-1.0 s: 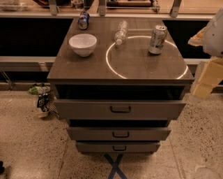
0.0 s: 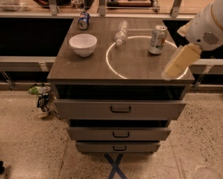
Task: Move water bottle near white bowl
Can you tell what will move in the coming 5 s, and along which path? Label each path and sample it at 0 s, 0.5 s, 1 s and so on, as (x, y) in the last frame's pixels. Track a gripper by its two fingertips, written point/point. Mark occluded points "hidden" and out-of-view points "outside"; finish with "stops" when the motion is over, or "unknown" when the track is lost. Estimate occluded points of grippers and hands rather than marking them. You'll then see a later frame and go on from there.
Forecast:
clear plastic water bottle: (121, 33) (121, 33) (121, 33) (121, 33) (121, 33) (121, 33) (121, 33) (121, 33) (121, 33) (121, 33) (116, 32)
robot gripper: (165, 76)/(178, 32) (150, 64)/(172, 29) (132, 52)/(159, 31) (127, 47)/(153, 29) (121, 43)/(146, 27) (116, 41)/(139, 27) (111, 41)/(134, 28) (107, 40)/(129, 29) (104, 38)/(125, 29) (101, 39)/(121, 30) (104, 38)/(118, 31)

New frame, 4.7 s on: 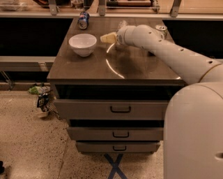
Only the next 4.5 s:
clear plastic water bottle: (121, 33) (114, 32) (111, 34) (111, 37) (110, 40) (109, 44) stops
robot gripper: (101, 39)/(120, 30) (106, 37)/(117, 32) (108, 39)/(116, 34) (109, 42)/(116, 36) (111, 45)/(117, 37) (110, 51)/(116, 42) (109, 53)/(117, 42) (109, 56)/(121, 41) (109, 59)/(130, 38) (114, 58)/(137, 37)

